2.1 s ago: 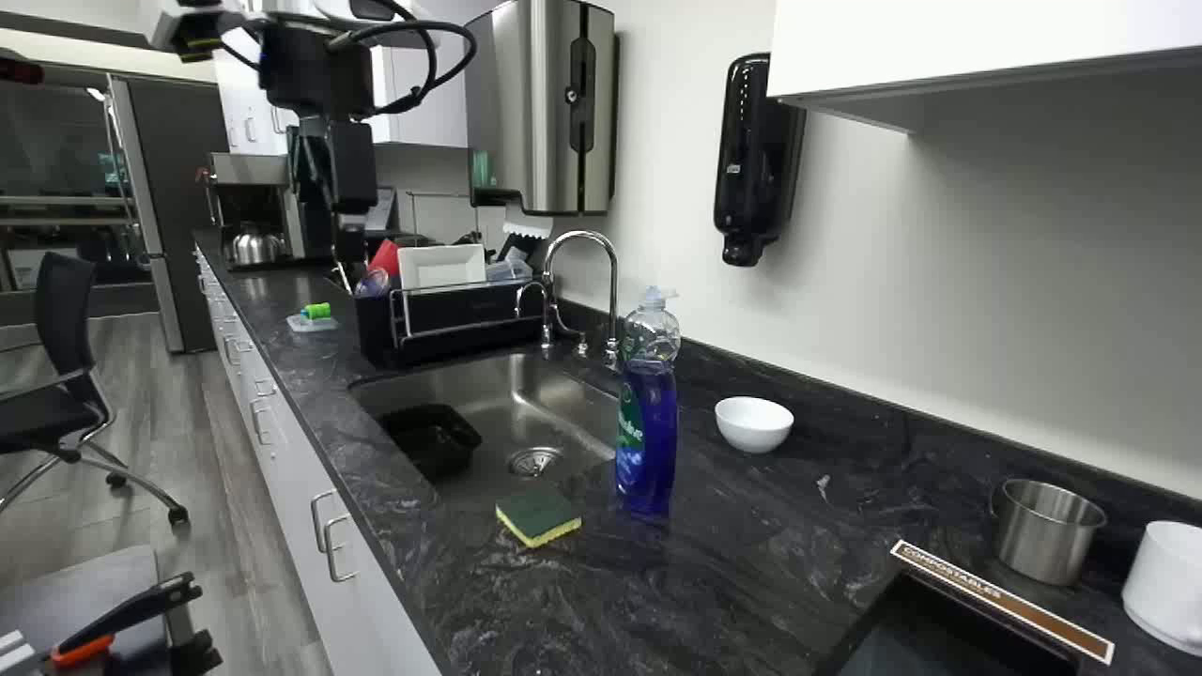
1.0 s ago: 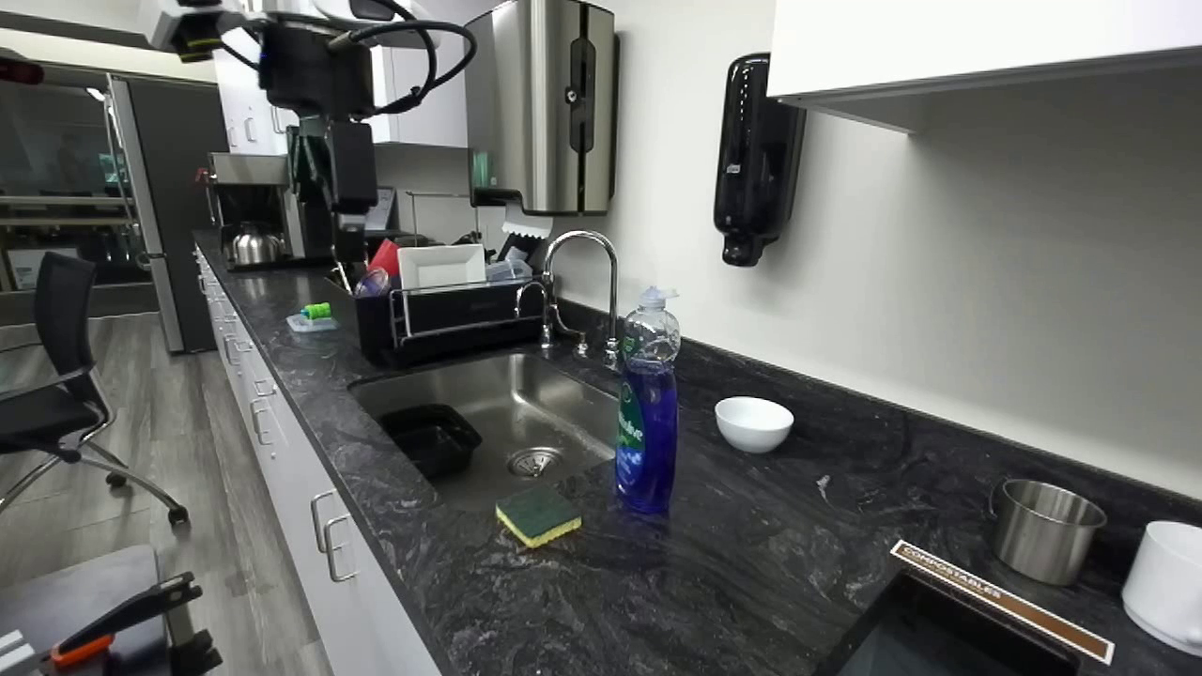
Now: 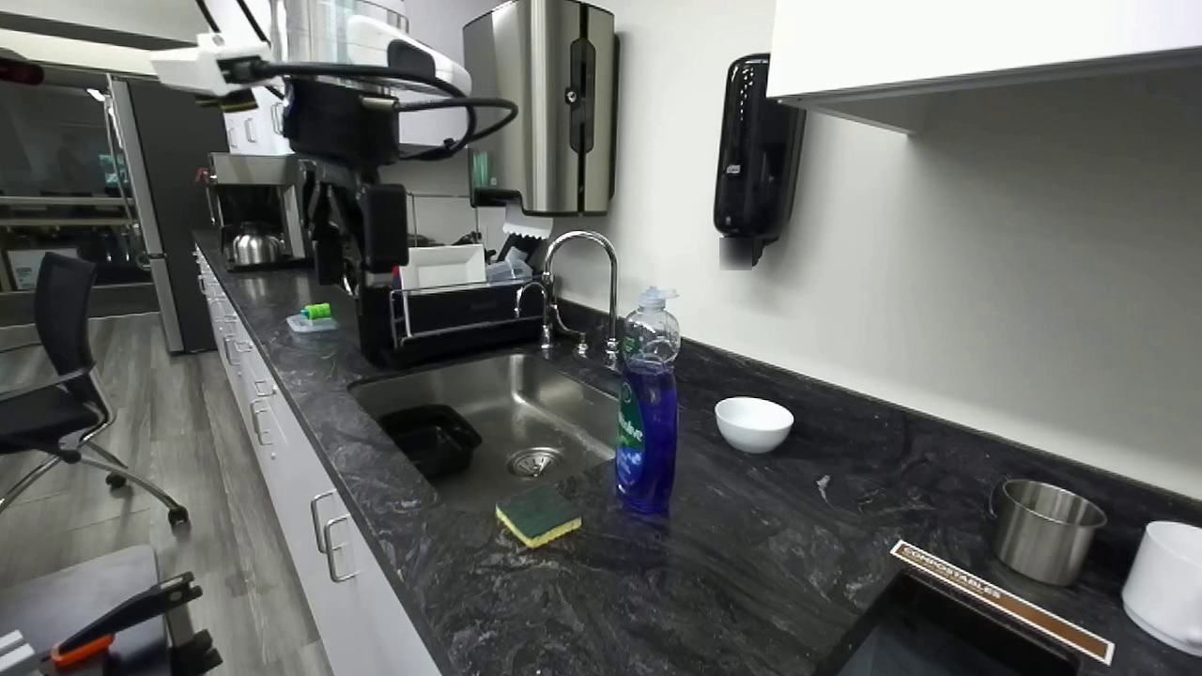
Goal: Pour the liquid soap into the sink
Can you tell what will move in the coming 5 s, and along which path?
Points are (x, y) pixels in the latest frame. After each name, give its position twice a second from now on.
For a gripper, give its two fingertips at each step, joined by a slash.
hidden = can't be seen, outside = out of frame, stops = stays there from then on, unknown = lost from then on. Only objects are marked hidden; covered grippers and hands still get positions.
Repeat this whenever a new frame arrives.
gripper: (375, 312)/(333, 284) (432, 355)/(373, 316) (462, 374)/(394, 332) (506, 399)/(440, 352) (514, 402)/(449, 354) (505, 412)/(446, 362) (538, 439)/(469, 397) (595, 450)/(507, 421) (657, 453)/(567, 428) (677, 465)/(592, 439) (679, 464)/(597, 438)

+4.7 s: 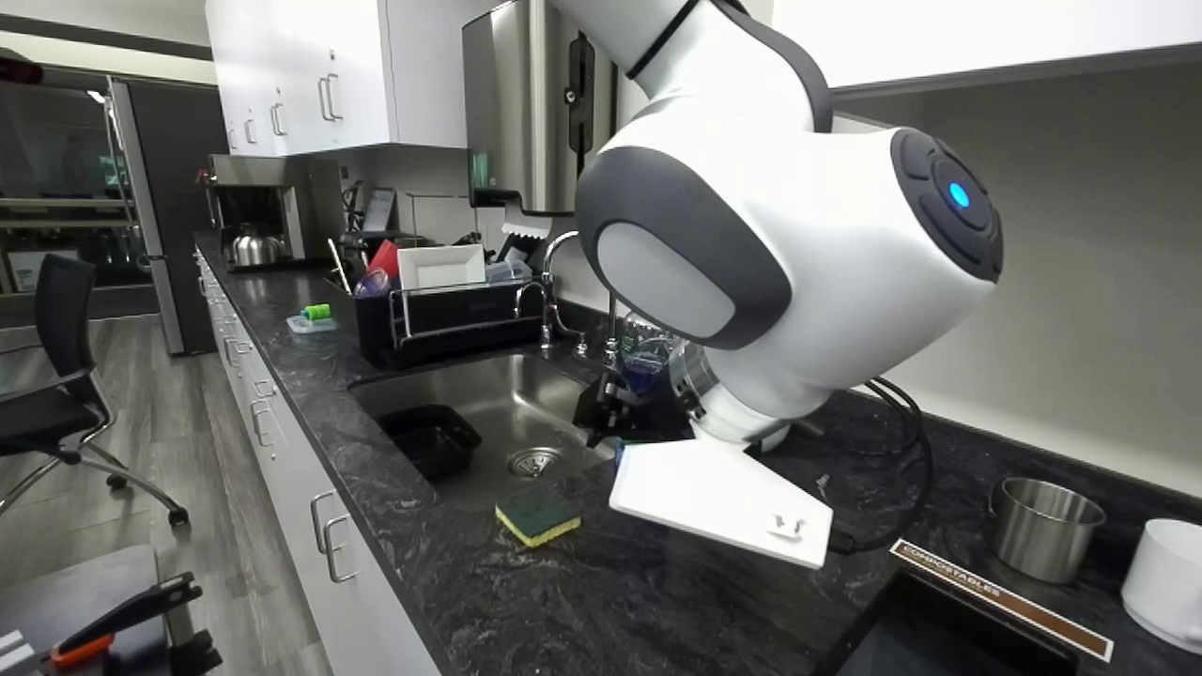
gripper: (678, 465)/(595, 440) (679, 464)/(597, 438) (679, 464)/(597, 438) (686, 464)/(602, 441) (708, 466)/(625, 461) (699, 478)/(623, 487) (706, 436)/(635, 452) (694, 425)/(627, 441) (675, 421)/(613, 436) stops

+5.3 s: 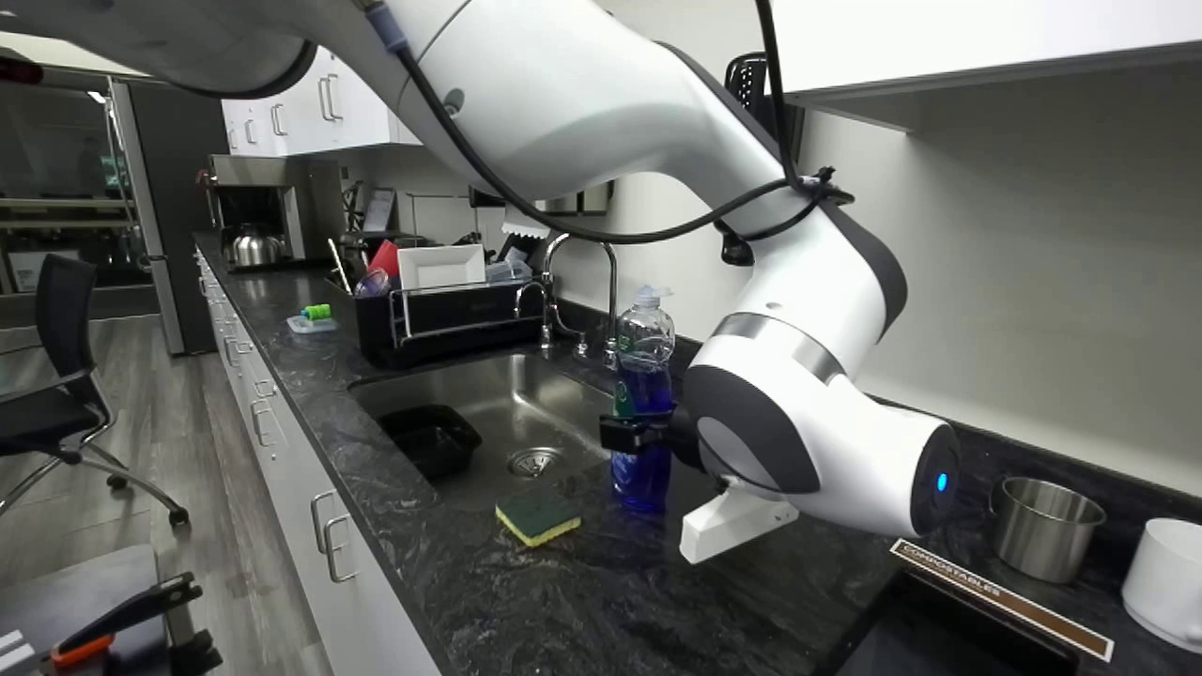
blue dish soap bottle: (642, 411) (642, 411) (642, 411) (634, 411) (633, 408) (632, 404) (629, 400) (626, 396) (632, 419) (633, 440) (636, 448)
gripper: (664, 410)/(605, 424) (660, 406)/(603, 421) (658, 406)/(603, 420) (644, 405)/(609, 414) (641, 407)/(613, 414) (638, 404)/(611, 412) (631, 399)/(607, 407) (634, 398)/(610, 406) (640, 414)/(617, 422) (636, 428)/(613, 437) (634, 431)/(612, 440)

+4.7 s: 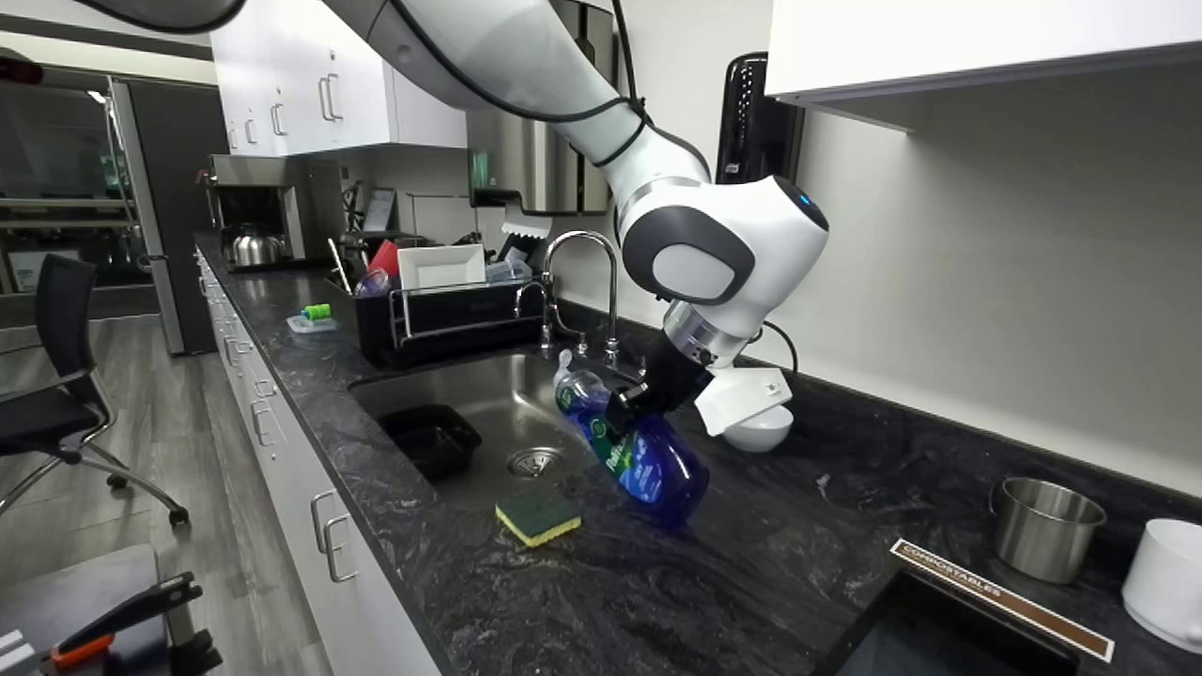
blue dish soap bottle: (633, 443) (637, 450) (643, 455) (650, 457) (654, 460) (654, 460) (654, 460) (660, 465) (668, 471) (672, 475) (674, 479)
gripper: (635, 429)/(613, 438) (633, 433)/(612, 442) (639, 437)/(618, 446) (648, 441)/(627, 450) (651, 442)/(629, 452) (651, 442)/(630, 452) (651, 442)/(630, 452) (655, 445)/(634, 455) (662, 450)/(640, 460) (669, 455)/(646, 465) (674, 456)/(634, 473)

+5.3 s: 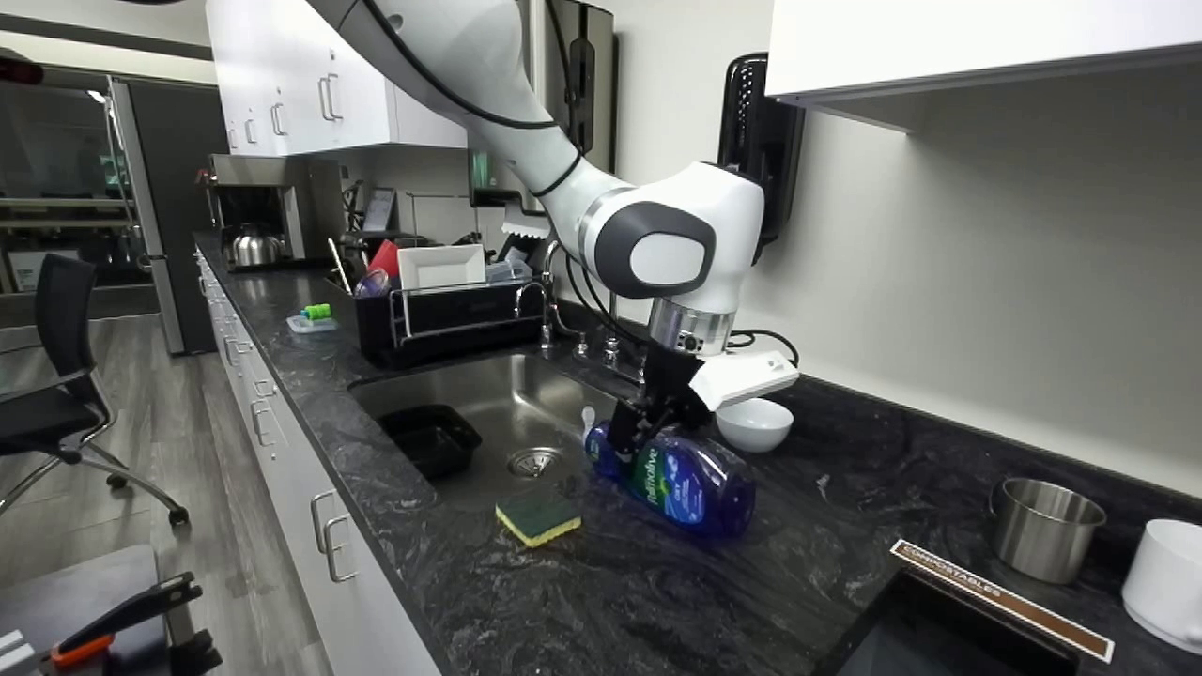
blue dish soap bottle: (674, 479) (674, 479) (674, 479) (671, 479) (667, 480) (664, 481) (680, 484) (690, 465) (684, 446) (655, 425) (628, 408)
gripper: (676, 454)/(627, 473) (661, 434)/(615, 453) (643, 431)/(598, 448) (625, 428)/(581, 443) (618, 436)/(582, 449) (614, 440)/(589, 449) (627, 432)/(604, 441) (649, 396)/(625, 406) (647, 377)/(623, 387) (628, 355)/(604, 364) (608, 333)/(584, 340)

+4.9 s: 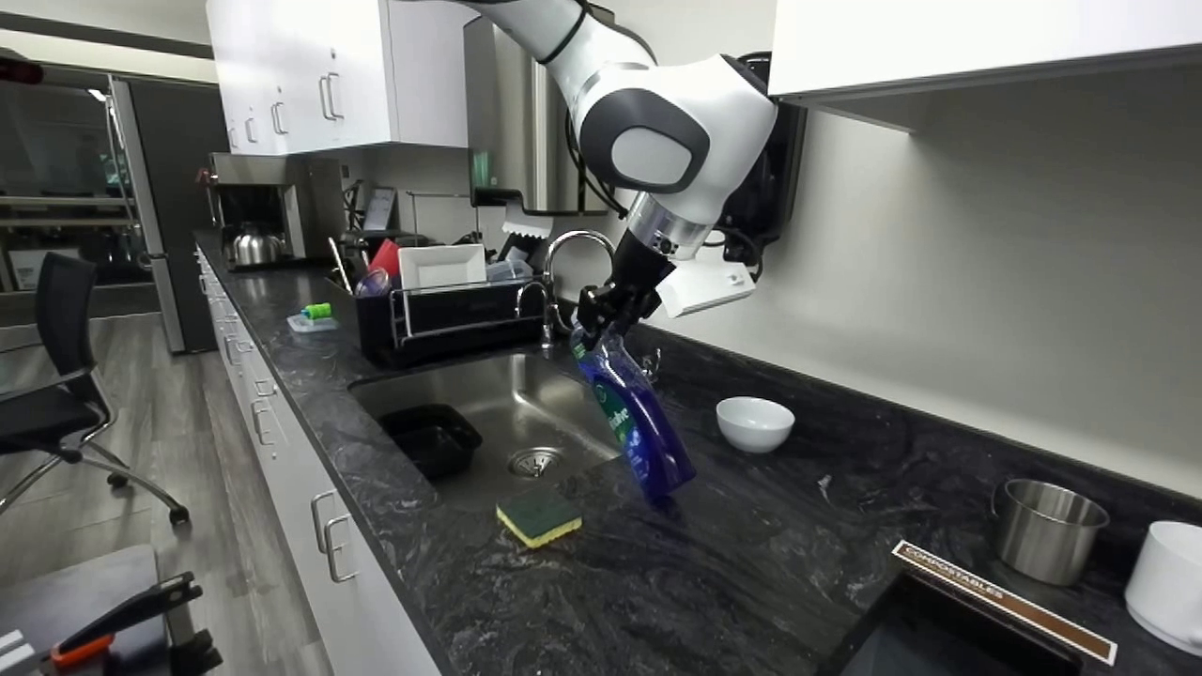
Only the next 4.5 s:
blue dish soap bottle: (631, 409) (620, 405) (613, 401) (599, 397) (583, 393) (564, 395) (546, 403) (544, 411) (556, 415) (561, 420)
green and yellow sponge: (539, 516) (539, 516) (539, 516) (539, 516) (539, 516) (538, 517) (524, 525) (517, 528) stops
gripper: (613, 338)/(588, 346) (601, 327)/(577, 334) (600, 327)/(575, 333) (590, 324)/(565, 329) (575, 320)/(550, 326) (558, 320)/(533, 325) (543, 322)/(515, 326) (555, 325)/(524, 330) (573, 329)/(540, 336) (578, 334)/(544, 341)

